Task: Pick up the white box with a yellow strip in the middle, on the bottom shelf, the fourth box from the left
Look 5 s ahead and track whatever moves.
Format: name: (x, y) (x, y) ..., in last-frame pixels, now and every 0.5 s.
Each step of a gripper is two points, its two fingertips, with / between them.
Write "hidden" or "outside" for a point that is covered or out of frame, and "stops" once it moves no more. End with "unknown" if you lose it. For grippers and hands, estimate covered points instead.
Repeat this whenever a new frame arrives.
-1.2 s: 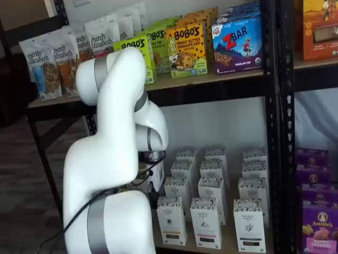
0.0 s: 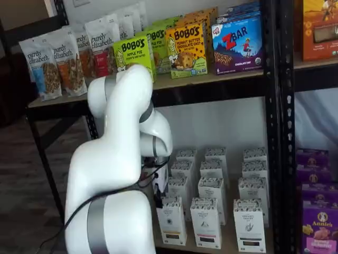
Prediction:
gripper: (160, 202)/(165, 188) (164, 202)/(168, 188) (168, 204)/(172, 190) (168, 207)/(173, 194) (169, 209)/(174, 195) (169, 211)/(173, 196) (168, 210)/(172, 198) (168, 210)/(172, 198) (168, 209)/(172, 199) (168, 209)/(171, 200) (166, 211)/(168, 203)

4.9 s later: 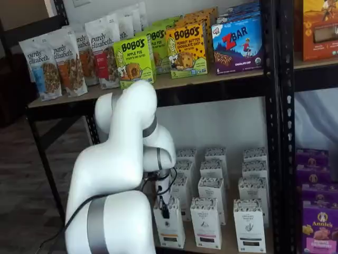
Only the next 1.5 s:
white box with yellow strip: (169, 223) (166, 227) (162, 230) (160, 229)
gripper: (166, 211)/(169, 202) (162, 216)/(165, 206) (158, 219)/(161, 209) (155, 215)/(158, 205)

